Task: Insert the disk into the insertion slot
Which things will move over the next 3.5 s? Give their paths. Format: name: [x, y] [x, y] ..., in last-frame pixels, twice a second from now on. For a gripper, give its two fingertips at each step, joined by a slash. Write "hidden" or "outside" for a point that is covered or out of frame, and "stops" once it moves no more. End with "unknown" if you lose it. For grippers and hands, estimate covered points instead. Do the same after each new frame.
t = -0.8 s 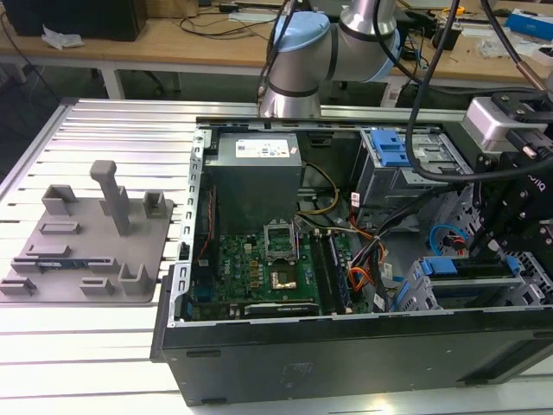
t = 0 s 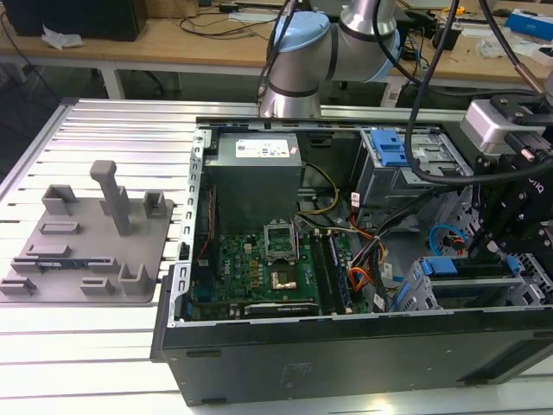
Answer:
gripper: [478, 252]/[481, 257] [477, 254]/[480, 258] [477, 255]/[480, 259] [474, 256]/[479, 265] [475, 247]/[486, 266] [486, 232]/[499, 252] [495, 221]/[506, 236] [501, 228]/[501, 228]

